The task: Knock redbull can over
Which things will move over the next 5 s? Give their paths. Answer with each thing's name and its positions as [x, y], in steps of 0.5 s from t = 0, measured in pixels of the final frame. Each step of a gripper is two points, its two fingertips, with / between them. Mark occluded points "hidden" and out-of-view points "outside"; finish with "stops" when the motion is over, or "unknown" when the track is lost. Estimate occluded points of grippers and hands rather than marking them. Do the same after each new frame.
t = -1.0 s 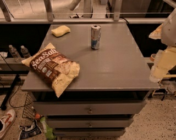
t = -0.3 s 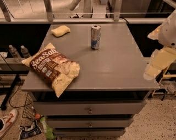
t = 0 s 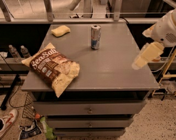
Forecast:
Red Bull can: [96, 37] [96, 37] [96, 37] [96, 37] [96, 37] [96, 37] [96, 37] [95, 37] [95, 37] [96, 35] [100, 30]
robot gripper with yellow fingers: [134, 67]/[143, 33] [120, 49]/[135, 25] [115, 42]/[130, 21] [110, 41]/[125, 21] [101, 43]/[116, 25] [93, 45]/[108, 27] [89, 43]/[102, 27] [86, 41]/[97, 28] [86, 37]/[90, 30] [89, 35]/[91, 28] [92, 33]/[94, 26]

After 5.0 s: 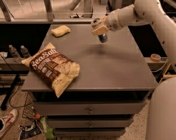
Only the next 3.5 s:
Red Bull can: [100, 30] [99, 32] [98, 39] [98, 45] [97, 45] [96, 47] [93, 50] [96, 52]
robot gripper with yellow fingers: [92, 33]/[94, 26] [93, 38]/[92, 30] [96, 48]/[91, 39] [97, 54]/[90, 45] [97, 55]/[90, 46] [98, 56]/[87, 45] [105, 58]/[81, 39] [108, 59]/[86, 38]

